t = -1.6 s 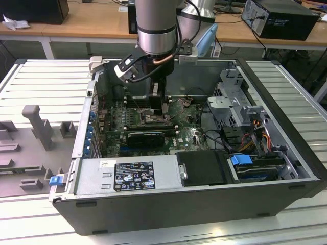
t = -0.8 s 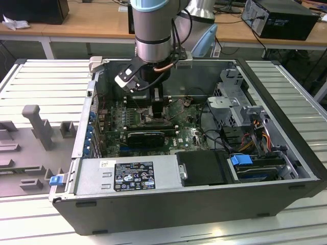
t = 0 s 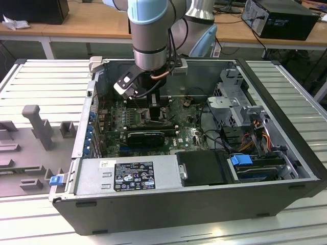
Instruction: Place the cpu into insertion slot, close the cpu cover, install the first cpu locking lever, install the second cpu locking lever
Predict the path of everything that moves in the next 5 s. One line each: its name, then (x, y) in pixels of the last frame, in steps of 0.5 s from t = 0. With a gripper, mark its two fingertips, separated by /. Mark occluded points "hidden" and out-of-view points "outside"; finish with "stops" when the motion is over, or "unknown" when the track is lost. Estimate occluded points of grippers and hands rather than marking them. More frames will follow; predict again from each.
gripper: (155, 121)/(154, 111) (155, 122)/(153, 112) (154, 123)/(153, 112) (155, 123)/(153, 111) (155, 123)/(154, 111) (155, 122)/(154, 111) (155, 120)/(154, 109) (155, 118)/(154, 113) (155, 115)/(155, 115) stops

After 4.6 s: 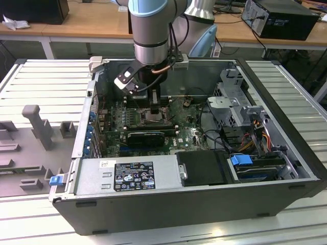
gripper: (155, 114)/(155, 114) (156, 114)/(156, 113) (157, 114)/(157, 113) (157, 113)/(157, 112) (157, 111)/(157, 111) (157, 110)/(157, 109) (157, 109)/(157, 108) (158, 107)/(158, 107) (158, 106)/(158, 106) stops

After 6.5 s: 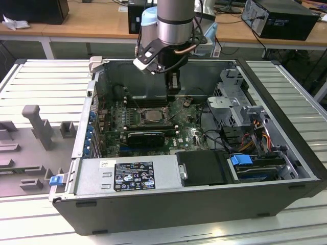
gripper: (170, 102)/(170, 101) (177, 102)/(177, 101) (184, 102)/(184, 101) (187, 105)/(187, 105) (184, 106)/(184, 106) (183, 106)/(183, 106) (181, 106)/(181, 106) (180, 106)/(180, 106) stops

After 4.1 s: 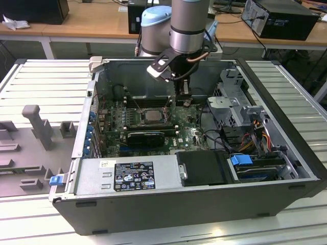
metal CPU socket cover: (170, 107) (170, 106) (169, 106) (169, 106) (169, 106) (168, 106) (167, 106) (166, 106) (158, 112) (154, 115) (154, 115)
gripper: (179, 106)/(179, 106) (178, 106)/(178, 106) (178, 106)/(178, 106) (178, 106)/(178, 106) (177, 106)/(177, 106) (175, 106)/(175, 106) (174, 106)/(174, 106) (172, 106)/(172, 106) (169, 106)/(169, 106) (168, 108)/(168, 108) (161, 110)/(161, 109)

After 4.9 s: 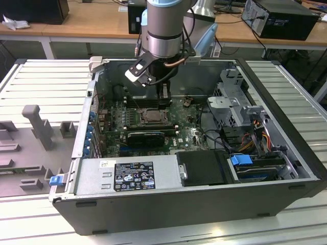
gripper: (162, 109)/(162, 109) (158, 110)/(158, 110) (156, 110)/(156, 110) (154, 110)/(154, 110) stops

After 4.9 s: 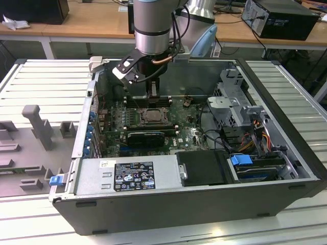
gripper: (152, 108)/(152, 108) (152, 108)/(152, 108) (152, 107)/(152, 107) (152, 107)/(152, 107) (152, 106)/(152, 106) (152, 104)/(152, 104) (153, 102)/(153, 101) stops

